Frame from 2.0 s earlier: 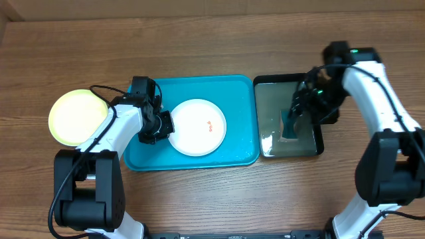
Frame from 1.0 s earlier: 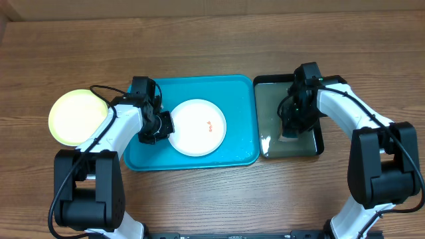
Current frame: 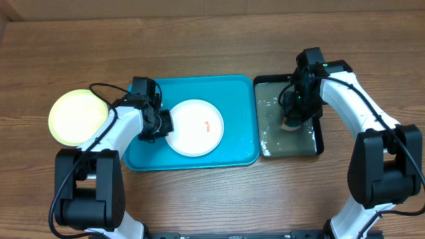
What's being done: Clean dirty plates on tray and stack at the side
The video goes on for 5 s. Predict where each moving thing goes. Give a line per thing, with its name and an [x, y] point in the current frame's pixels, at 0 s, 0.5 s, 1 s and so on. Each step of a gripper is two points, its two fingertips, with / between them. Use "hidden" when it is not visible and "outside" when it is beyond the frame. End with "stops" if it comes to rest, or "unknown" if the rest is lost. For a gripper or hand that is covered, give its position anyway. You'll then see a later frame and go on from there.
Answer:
green sponge: [292, 121] [295, 124] [295, 122] [280, 106] [243, 116] [214, 125] [214, 129] [207, 133] [221, 118] [275, 114] [286, 126]
robot's right gripper: [291, 118]/[291, 118] [294, 121]/[294, 121] [295, 124]/[295, 124] [271, 101]/[271, 101] [212, 114]/[212, 114] [214, 120]/[214, 120] [218, 124]/[218, 124] [198, 140]/[198, 140] [221, 112]/[221, 112] [279, 111]/[279, 111] [281, 122]/[295, 121]

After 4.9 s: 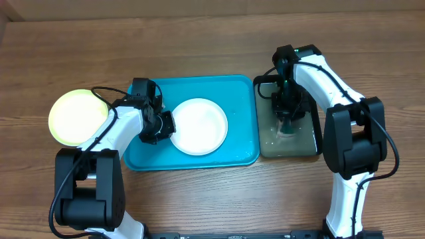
white plate: [199, 127] [198, 127] [198, 128] [194, 98] [223, 80] [268, 78] [285, 72] [279, 67] [278, 81] [241, 100] [224, 101]
robot's left gripper: [168, 134]/[168, 133] [165, 135]/[171, 133] [168, 134]/[168, 134] [161, 102]/[161, 102] [194, 76]/[194, 76] [234, 74]/[234, 74] [256, 67]/[256, 67] [258, 65]/[258, 65] [247, 80]/[247, 80] [208, 104]/[208, 104] [174, 104]/[174, 104]
robot's right gripper: [283, 122]/[292, 121] [298, 105]/[319, 106] [316, 96]/[348, 103] [317, 75]/[347, 82] stops

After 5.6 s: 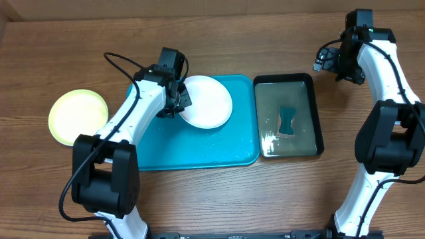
robot's left gripper: [174, 108]/[177, 107] [161, 112]/[189, 103] stops
robot's right gripper: [317, 72]/[347, 79] [317, 72]/[347, 79] [317, 72]/[347, 79] [298, 56]/[331, 59] [287, 52]/[333, 43] [397, 121]/outside [387, 135]/outside [343, 138]/[390, 126] [319, 131]/[357, 123] [305, 137]/[340, 130] [300, 141]/[336, 131]

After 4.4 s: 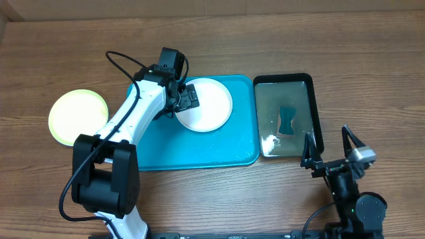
robot's left gripper: [161, 112]/[189, 103] [161, 112]/[189, 103] [161, 112]/[189, 103] [161, 112]/[189, 103] [161, 112]/[190, 103] [152, 88]/[187, 77] [110, 103]/[151, 93] [84, 178]/[122, 165] [76, 165]/[113, 160] [85, 133]/[120, 134] [109, 135]/[138, 129]
robot's right gripper: [308, 134]/[343, 128] [300, 141]/[336, 131] stops

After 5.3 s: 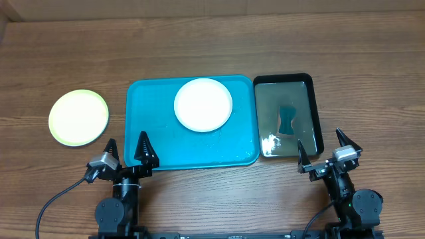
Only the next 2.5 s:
robot's left gripper: [114, 141]/[143, 133] [121, 142]/[155, 140] stops

